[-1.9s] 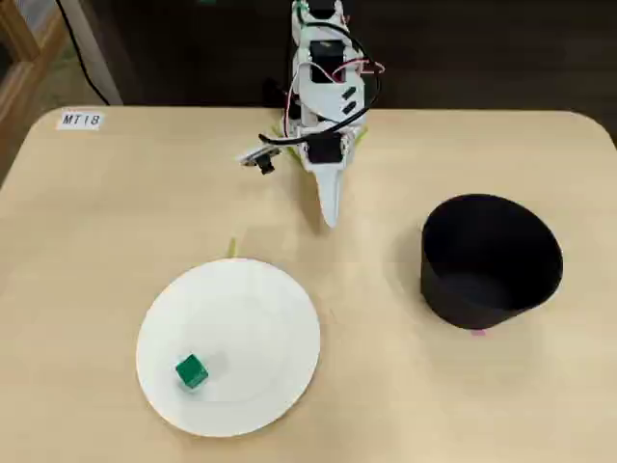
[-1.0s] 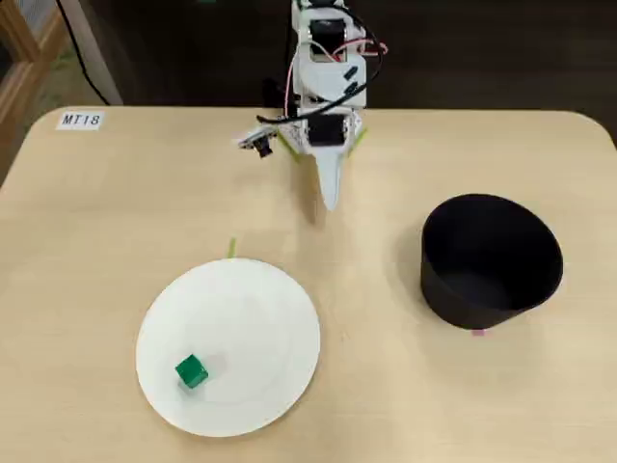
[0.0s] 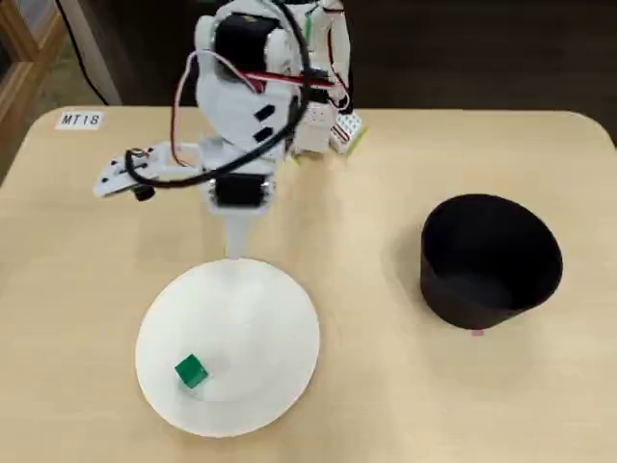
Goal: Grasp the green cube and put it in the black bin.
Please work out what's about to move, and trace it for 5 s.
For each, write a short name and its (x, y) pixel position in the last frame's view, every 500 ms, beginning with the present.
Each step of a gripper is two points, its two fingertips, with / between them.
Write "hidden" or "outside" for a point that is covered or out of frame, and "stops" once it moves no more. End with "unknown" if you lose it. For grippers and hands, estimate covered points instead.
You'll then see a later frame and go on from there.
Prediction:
green cube: (192, 371) (192, 371) (192, 371) (192, 371) (192, 371) (192, 371) (192, 371) (192, 371) (189, 367) (192, 367) (245, 332)
white robot gripper: (234, 258)/(237, 251) (204, 293)/(208, 287) (213, 307)/(216, 299) (218, 323)/(221, 312) (210, 350)/(215, 324) (202, 377)/(209, 335) (195, 396)/(206, 345) (200, 398)/(208, 352) (195, 383)/(202, 358) (197, 381)/(204, 357) (238, 353)/(247, 326)

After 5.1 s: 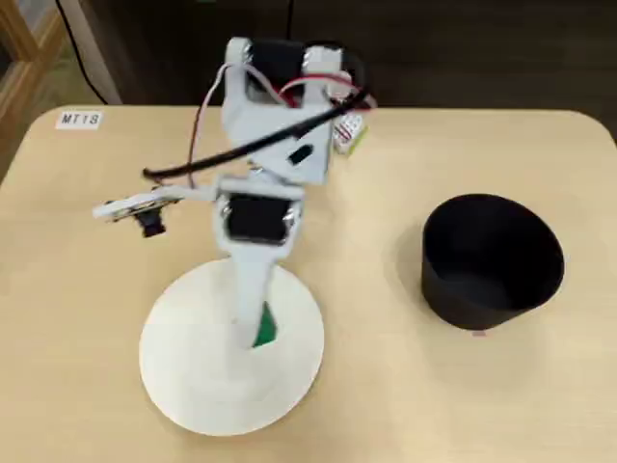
green cube: (255, 325) (453, 243) (500, 230) (485, 253) (482, 268) (483, 258) stops
white robot gripper: (247, 347)/(255, 320) (453, 267)/(445, 241) (508, 253)/(494, 228) (506, 267)/(484, 237) (502, 255)/(475, 230) (415, 190)/(411, 183) (333, 161)/(333, 156) (326, 197)/(326, 191) (326, 206)/(326, 199) stops

